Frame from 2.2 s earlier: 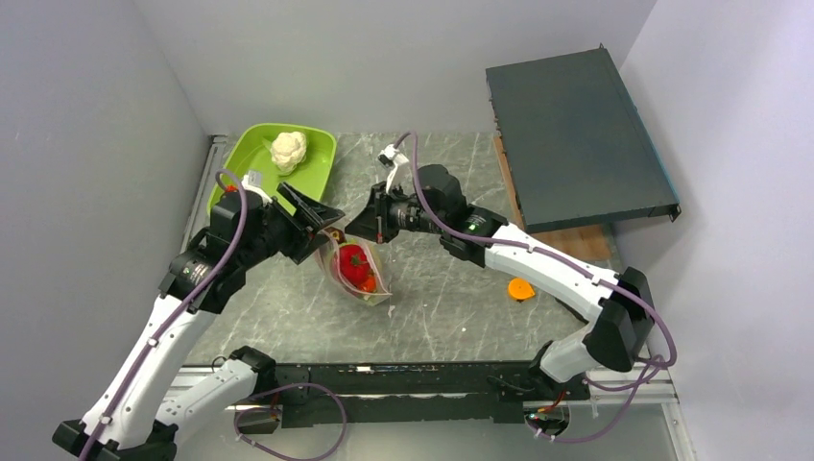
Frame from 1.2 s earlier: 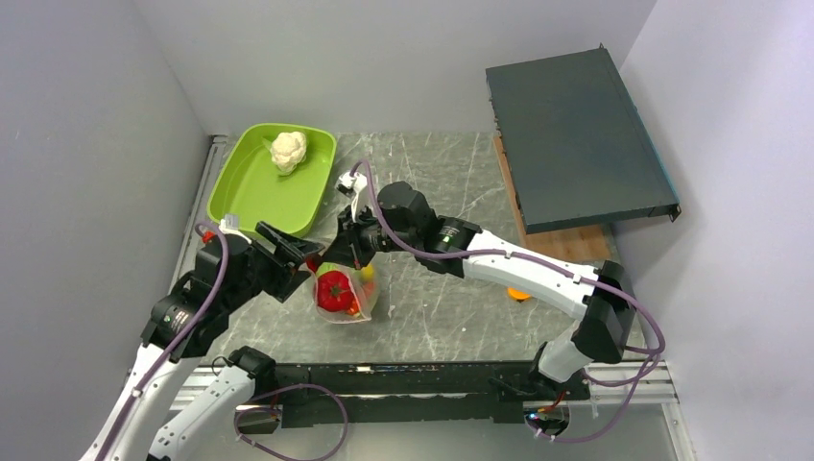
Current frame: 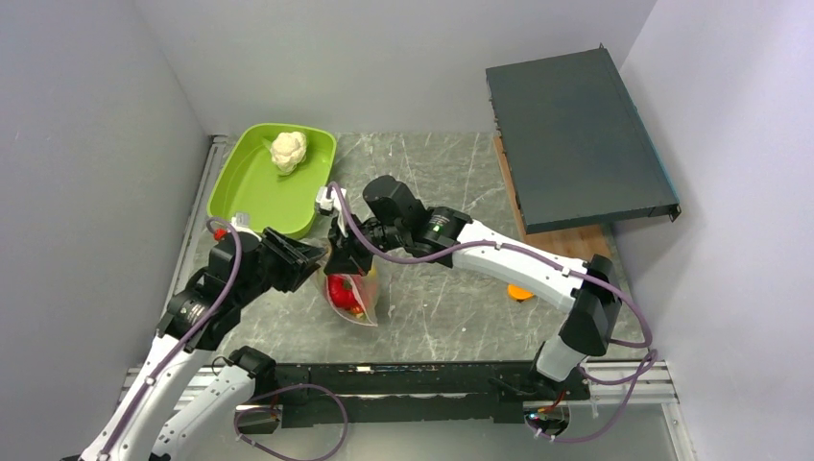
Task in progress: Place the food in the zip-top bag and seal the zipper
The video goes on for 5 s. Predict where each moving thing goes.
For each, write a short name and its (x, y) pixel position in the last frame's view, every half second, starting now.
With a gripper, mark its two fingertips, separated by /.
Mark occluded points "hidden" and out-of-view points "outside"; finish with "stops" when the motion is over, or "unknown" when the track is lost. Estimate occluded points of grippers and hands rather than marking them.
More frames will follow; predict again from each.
clear zip-top bag of vegetables: (350, 287) (350, 279) (351, 268) (347, 269) (364, 289) (366, 288) (368, 287) (374, 284) (376, 281) (365, 278) (344, 272)
robot's left gripper: (318, 262)/(324, 250) (324, 252)/(324, 252) (336, 229)/(336, 229) (358, 244)/(358, 244) (362, 262)/(362, 262) (363, 264)/(363, 264) (355, 251)/(360, 273) (301, 259)/(331, 281) (297, 260)/(326, 284) (314, 276)/(314, 276) (331, 258)/(331, 258)
robot's right gripper: (325, 272)/(325, 271) (325, 277)/(327, 271) (363, 223)/(372, 208) (368, 235)/(376, 213) (380, 249)/(377, 229) (374, 246)/(371, 238) (375, 241)/(375, 241) (384, 231)/(384, 230) (387, 232)/(387, 231) (388, 230)/(388, 229) (386, 221)/(386, 221)

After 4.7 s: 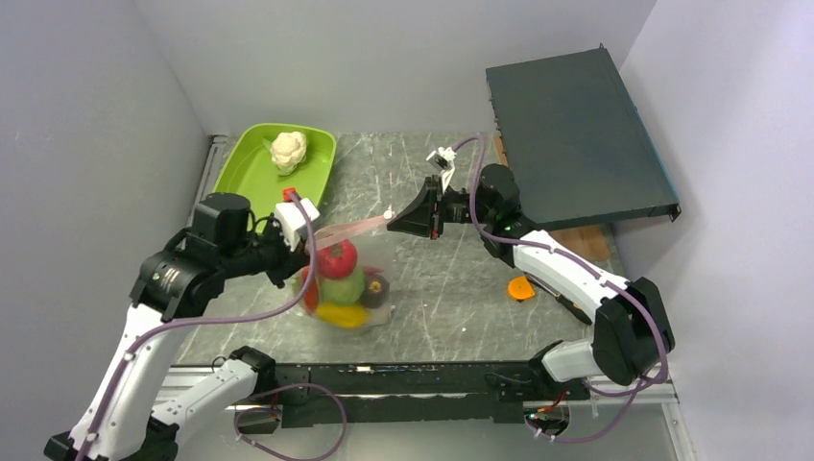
clear zip-top bag of vegetables: (346, 274) (342, 270) (355, 270) (343, 270) (342, 272) (354, 276) (355, 276) (357, 276) (364, 271) stops
robot's left gripper: (314, 258)/(314, 258) (336, 257)/(336, 257) (321, 266)/(321, 266) (320, 255)/(320, 255) (325, 272)/(325, 272) (326, 277)/(326, 277) (326, 278)/(326, 278) (326, 277)/(327, 280) (334, 218)/(346, 238) (378, 201)/(386, 218) (385, 205)/(390, 218)
robot's right gripper: (388, 225)/(388, 224) (390, 220)/(390, 220) (395, 213)/(395, 213) (399, 198)/(400, 197) (390, 217)/(395, 209) (376, 231)/(372, 216) (367, 232)/(364, 224) (370, 228)/(370, 228) (374, 230)/(374, 230) stops

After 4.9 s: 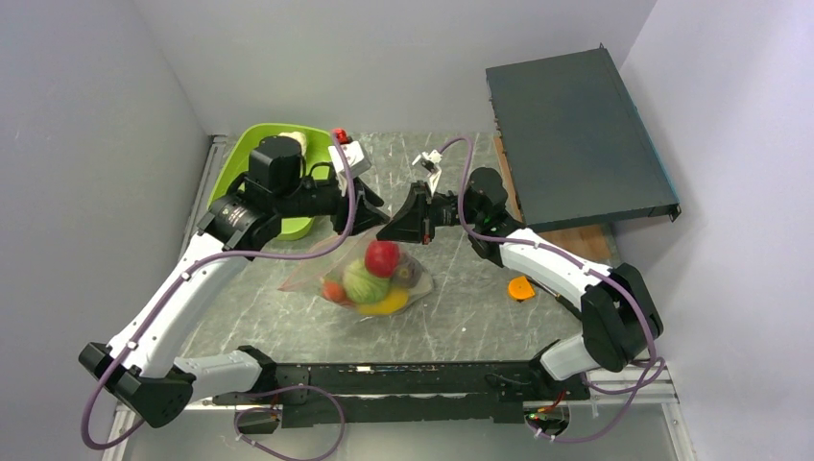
clear zip-top bag of vegetables: (365, 273) (366, 273) (367, 274) (370, 274) (382, 266) (394, 259) (394, 255) (392, 245) (397, 261) (404, 278) (403, 277)
robot's left gripper: (384, 204)/(389, 218) (388, 215)/(392, 224) (391, 221)/(391, 222) (387, 231)/(387, 231) (363, 247)/(363, 248) (332, 268)/(332, 268) (314, 267)/(321, 279) (274, 233)/(301, 257) (283, 238)/(318, 255) (338, 242)/(360, 273) (372, 252)/(377, 264)
robot's right gripper: (377, 235)/(377, 235) (377, 235)/(377, 235) (378, 237)/(378, 237) (383, 237)/(383, 237) (393, 226)/(393, 225) (413, 212)/(414, 212) (419, 208)/(419, 208) (407, 201)/(407, 201) (411, 238)/(411, 237) (410, 241)/(410, 241) (404, 235)/(404, 235)

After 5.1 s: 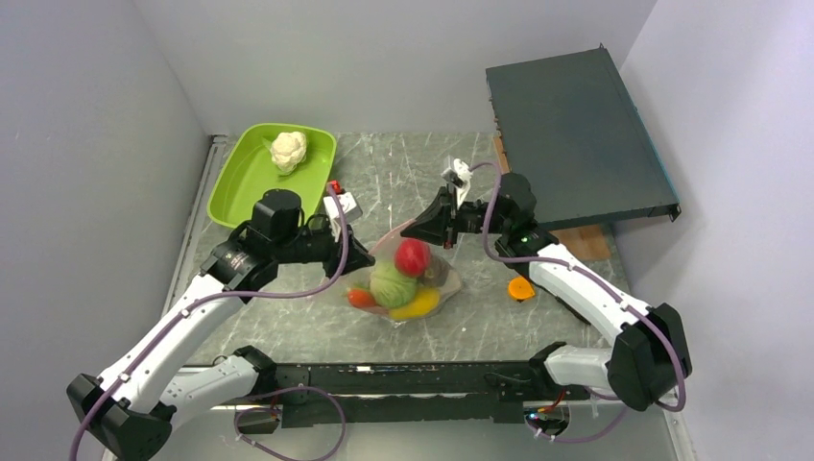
clear zip-top bag of vegetables: (402, 276) (349, 261) (334, 255) (331, 252) (336, 256) (346, 264) (345, 266) stops
robot's left gripper: (374, 260)/(375, 261) (337, 242)/(337, 242) (321, 229)/(321, 229) (317, 221)/(317, 221) (312, 223)/(318, 213) (326, 210)/(347, 239) (363, 243)/(368, 274) (362, 265)/(362, 265) (362, 246)/(368, 272) (379, 245)/(380, 257) (380, 255)/(380, 259)
robot's right gripper: (400, 231)/(400, 231) (367, 213)/(390, 192) (376, 249)/(400, 219) (345, 296)/(365, 259) (353, 265)/(354, 265) (372, 268)/(373, 267) (377, 272)/(377, 271) (373, 268)/(374, 258) stops

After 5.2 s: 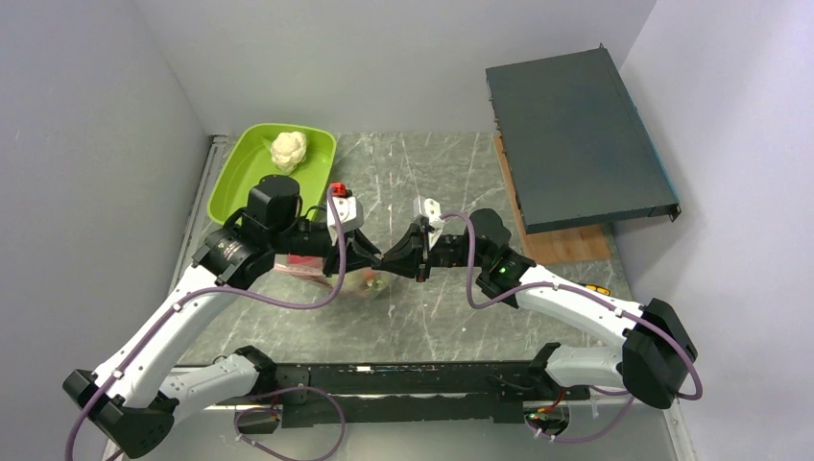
clear zip-top bag of vegetables: (341, 269) (344, 268) (347, 268) (355, 269) (368, 270) (383, 268) (387, 267) (387, 267) (389, 270) (390, 281) (391, 283)
robot's left gripper: (380, 255)/(381, 262) (379, 260)/(379, 261) (366, 266)/(367, 268) (347, 273)/(347, 275) (336, 277)/(337, 278) (323, 274)/(326, 281) (313, 265)/(330, 294) (333, 260)/(346, 285) (344, 276)/(344, 276) stops
robot's right gripper: (371, 264)/(371, 263) (376, 265)/(376, 264) (383, 263)/(383, 262) (394, 262)/(395, 262) (410, 255)/(410, 254) (437, 247)/(437, 247) (444, 244)/(444, 244) (444, 245)/(444, 244) (441, 249)/(446, 245) (407, 258)/(419, 224) (350, 281)/(353, 259)

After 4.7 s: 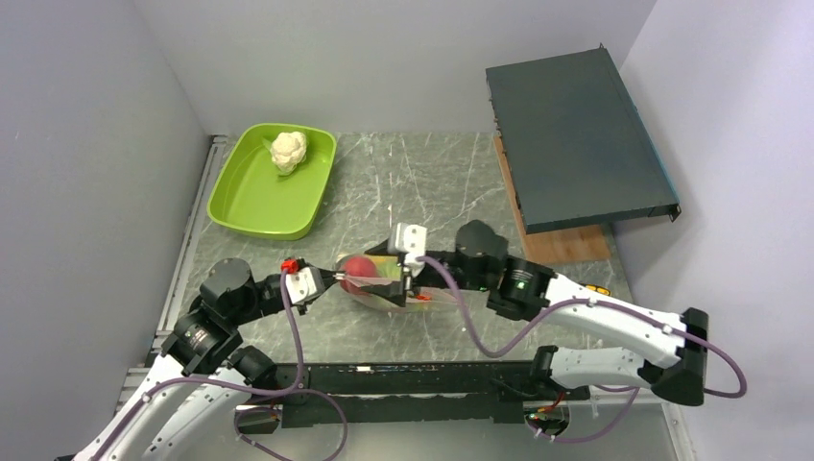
clear zip-top bag of vegetables: (390, 283) (392, 284) (392, 284) (390, 284) (389, 284) (387, 284) (376, 289) (364, 294) stops
robot's left gripper: (347, 273)/(347, 273) (349, 276)/(349, 276) (350, 277)/(350, 277) (349, 276)/(349, 276) (349, 276)/(349, 276) (343, 271)/(343, 271) (335, 267)/(335, 267) (324, 267)/(324, 267) (317, 266)/(317, 266) (311, 264)/(311, 264) (318, 272)/(318, 272)
robot's right gripper: (361, 285)/(365, 252) (344, 282)/(347, 260) (338, 280)/(339, 270) (338, 276)/(338, 272) (338, 277)/(339, 269) (343, 272)/(343, 271) (356, 274)/(356, 272) (384, 280)/(385, 278) (414, 285)/(415, 283) (432, 288)/(433, 287) (421, 315)/(430, 284)

